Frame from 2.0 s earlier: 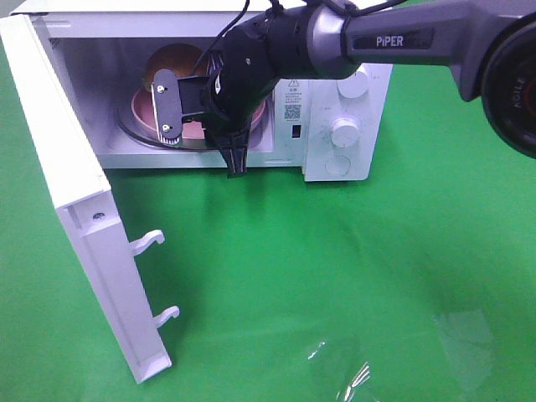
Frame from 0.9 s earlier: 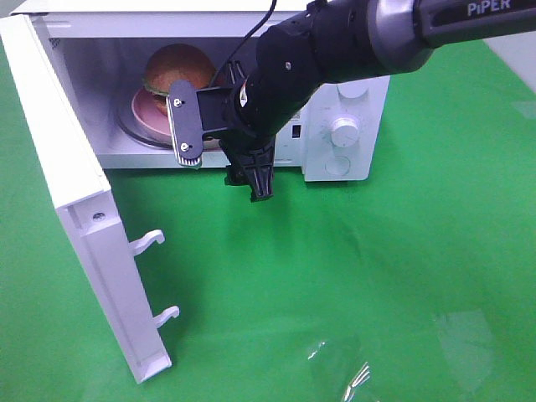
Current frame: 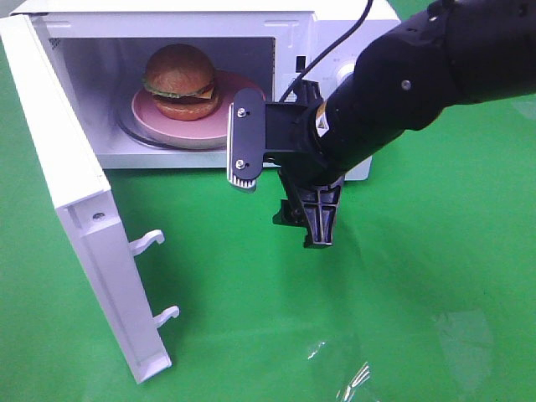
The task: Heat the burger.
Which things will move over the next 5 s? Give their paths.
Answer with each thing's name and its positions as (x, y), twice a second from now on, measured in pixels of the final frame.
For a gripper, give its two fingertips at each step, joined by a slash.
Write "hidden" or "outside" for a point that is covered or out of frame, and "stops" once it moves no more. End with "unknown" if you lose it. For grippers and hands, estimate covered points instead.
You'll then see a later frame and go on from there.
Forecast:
right gripper: (278, 161)/(280, 217) (327, 172)/(306, 229) (400, 191)/(365, 250) (474, 234)/(432, 278) (534, 281)/(491, 305) outside outside outside outside outside outside

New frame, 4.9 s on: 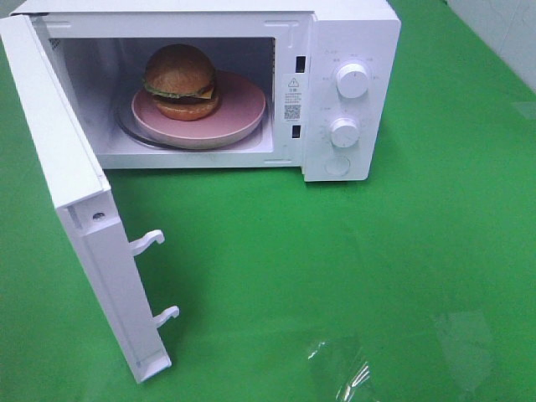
white microwave door: (77, 181) (77, 181) (77, 181) (77, 181) (77, 181) (77, 181) (79, 180) (86, 178) (130, 152) (166, 120) (170, 107)
left gripper: outside outside outside outside outside outside outside (27, 109)/(33, 112) (67, 115)/(74, 119) (123, 116)/(130, 118) (173, 105)/(179, 107)

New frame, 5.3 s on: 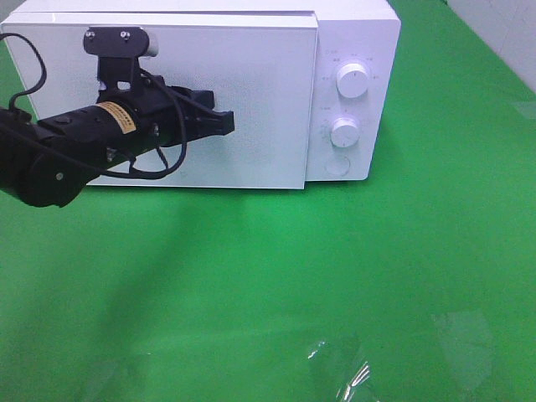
left gripper: (205, 98)/(212, 100) (242, 97)/(249, 99) (224, 118)/(230, 121) (156, 158)/(163, 162) (88, 197)/(96, 204) outside outside outside outside outside outside

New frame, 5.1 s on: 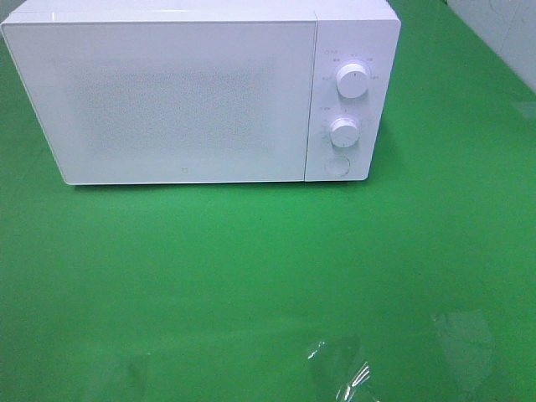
right gripper: outside outside outside outside outside (496, 99)/(534, 99) (446, 116)/(502, 119) (410, 136)/(474, 141) (363, 164)/(429, 164) (339, 153)/(400, 153) (328, 139)/(384, 139)

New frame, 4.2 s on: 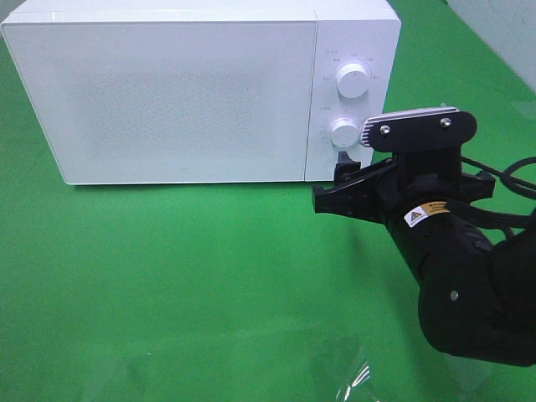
right gripper: (344, 161)/(409, 161) (334, 147)/(393, 147) (325, 135)/(379, 135) (320, 131)/(373, 131) (318, 129)/(369, 129) (317, 131)/(365, 131) (330, 132)/(358, 132) (331, 129)/(357, 135) (335, 123)/(354, 140) (342, 120)/(347, 145) (345, 120)/(343, 146)

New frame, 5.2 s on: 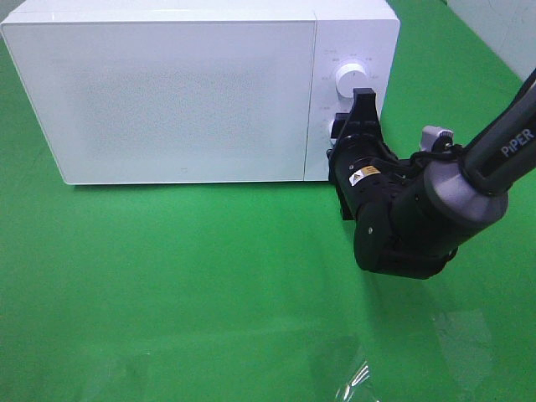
right gripper: (346, 120)/(343, 146) (345, 119)/(342, 147) (344, 118)/(341, 148) (347, 109)/(347, 155) (343, 117)/(365, 166) (320, 159)/(362, 180) (322, 214)/(379, 209) (417, 276)/(477, 264) (516, 310)/(534, 322) outside outside

